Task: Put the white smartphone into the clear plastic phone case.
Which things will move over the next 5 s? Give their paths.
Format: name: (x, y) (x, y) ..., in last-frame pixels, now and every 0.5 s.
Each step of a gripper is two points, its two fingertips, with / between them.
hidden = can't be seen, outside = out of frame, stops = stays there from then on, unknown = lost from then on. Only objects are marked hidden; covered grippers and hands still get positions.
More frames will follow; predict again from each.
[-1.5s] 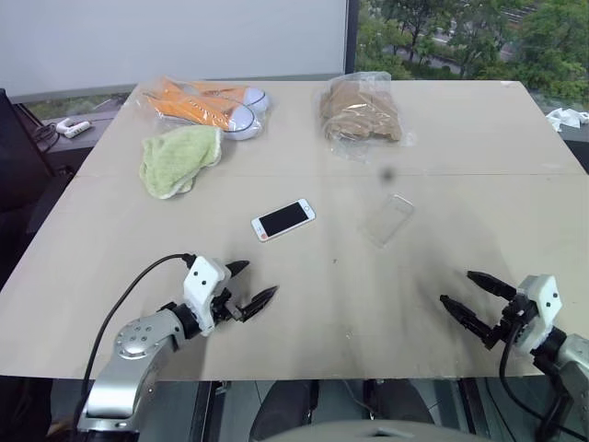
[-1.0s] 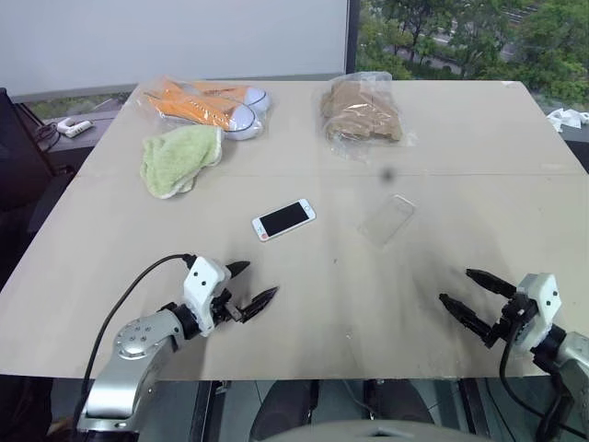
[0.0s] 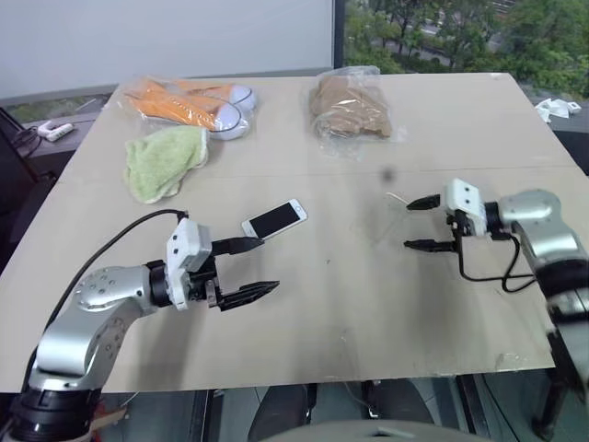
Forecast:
clear plastic phone case: (381, 218) (384, 217) (387, 215) (388, 272) (375, 255) (364, 252) stops
left gripper: (265, 241)/(280, 283) (266, 244)/(282, 287) (266, 248)/(283, 292) (271, 254)/(285, 299) (268, 257)/(280, 301) (266, 258)/(279, 301) (273, 236)/(287, 274) (280, 213)/(294, 246) (285, 205)/(297, 230) (278, 215)/(281, 221) (277, 214)/(283, 226)
right gripper: (407, 206)/(403, 244) (406, 214)/(404, 235) (405, 222)/(404, 226) (402, 292)/(401, 296) (385, 275)/(384, 279) (376, 264)/(378, 270) (403, 260)/(393, 279) (429, 256)/(408, 288) (447, 251)/(417, 290) (443, 245)/(414, 286) (441, 245)/(413, 286)

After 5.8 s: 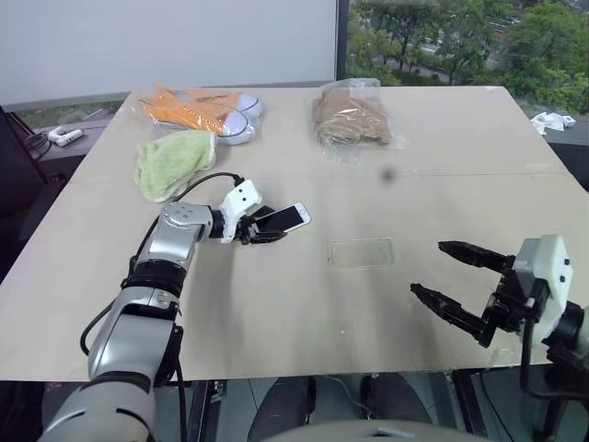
white smartphone: (278, 222) (320, 226) (374, 232) (383, 236) (391, 243) (394, 247) (396, 251) (395, 252) stops
left gripper: (275, 211)/(287, 234) (319, 214)/(327, 241) (373, 217)/(377, 250) (382, 222)/(387, 254) (391, 228)/(395, 260) (395, 232)/(399, 264) (395, 236)/(400, 268) (391, 236)/(398, 272) (371, 222)/(379, 260) (324, 219)/(330, 255) (318, 236)/(321, 254)
right gripper: (438, 244)/(410, 286) (447, 255)/(419, 296) (457, 268)/(431, 308) (461, 267)/(433, 306) (462, 264)/(433, 303) (462, 261)/(433, 300) (462, 259)/(433, 299) (460, 257)/(431, 297) (449, 253)/(421, 292) (417, 240)/(393, 274) (387, 242)/(377, 259)

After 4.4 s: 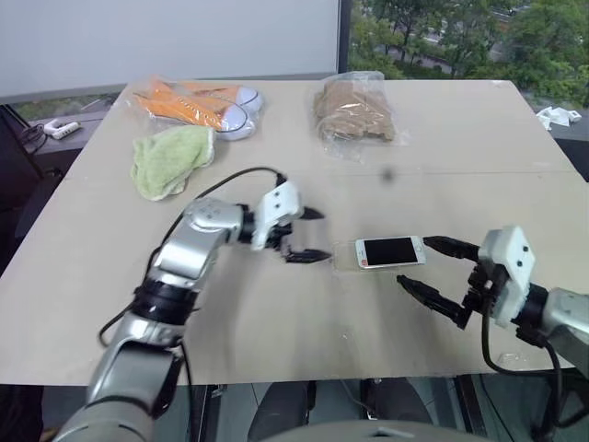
white smartphone: (390, 251) (390, 251) (390, 251) (389, 252) (389, 253) (391, 253) (394, 252) (389, 253) (375, 255) (368, 256) (364, 256)
left gripper: (325, 215)/(332, 255) (319, 233)/(323, 254) (313, 250)/(313, 253) (313, 252)/(313, 255) (311, 255)/(311, 259) (316, 255)/(316, 258) (328, 249)/(328, 252) (335, 248)/(335, 251) (335, 248)/(335, 252) (332, 250)/(332, 253) (329, 250)/(329, 253)
right gripper: (422, 239)/(397, 277) (393, 241)/(380, 262) (364, 243)/(364, 247) (363, 248)/(363, 252) (361, 253)/(361, 257) (379, 246)/(379, 249) (417, 236)/(417, 239) (423, 246)/(423, 249) (408, 248)/(408, 251) (401, 248)/(401, 251) (397, 247)/(397, 250)

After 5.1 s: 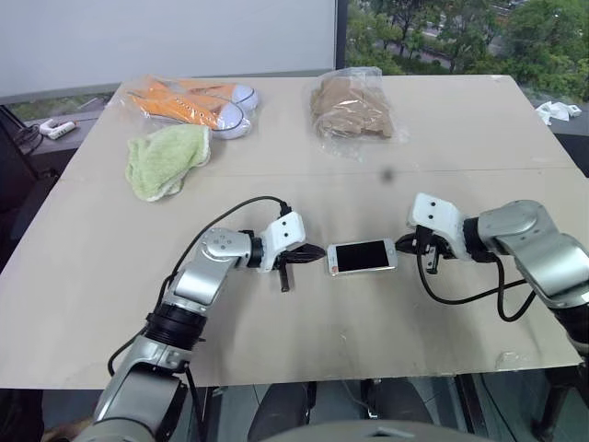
left gripper: (326, 251)/(326, 255) (338, 257)/(338, 261) (351, 262)/(351, 266) stops
right gripper: (395, 244)/(395, 247) (391, 238)/(390, 241) (387, 232)/(385, 236) (386, 238)/(384, 242) (386, 239)/(384, 242) (387, 239)/(385, 243) (388, 244)/(387, 248) (388, 240)/(387, 243) (388, 229)/(387, 232) (387, 218)/(387, 221) (386, 231)/(385, 234)

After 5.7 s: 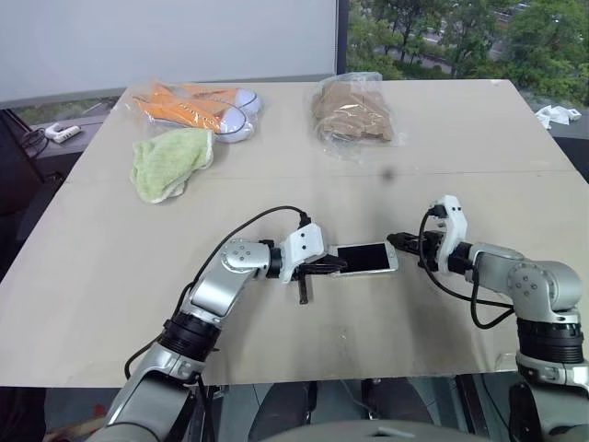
right gripper: (387, 236)/(387, 239) (390, 227)/(389, 229) (399, 250)/(399, 254) (391, 255)/(391, 259) (392, 262)/(392, 265) (391, 263)/(391, 266) (390, 266)/(390, 269) (387, 265)/(387, 268) (387, 265)/(387, 268) stops

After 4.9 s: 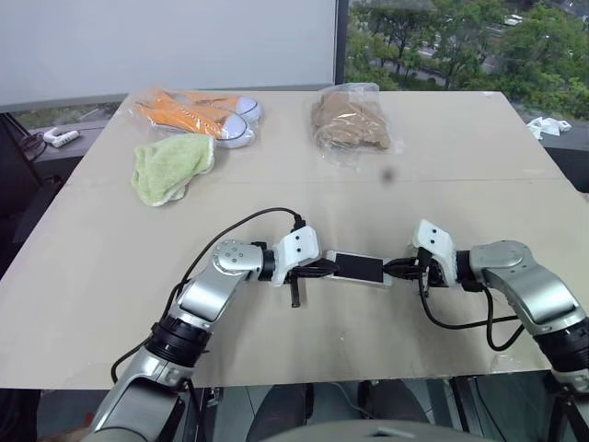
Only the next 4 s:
left gripper: (340, 266)/(340, 270) (341, 267)/(341, 270) (342, 268)/(342, 271) (343, 268)/(343, 272) (344, 267)/(344, 271) (344, 267)/(344, 271) (342, 268)/(342, 272) (333, 263)/(334, 270) (286, 235)/(294, 256)
right gripper: (383, 267)/(383, 270) (382, 281)/(382, 284) (381, 299)/(381, 302) (380, 308)/(380, 312) (386, 292)/(386, 295) (389, 281)/(389, 285) (389, 281)/(389, 285) (396, 274)/(394, 281) (433, 258)/(423, 280)

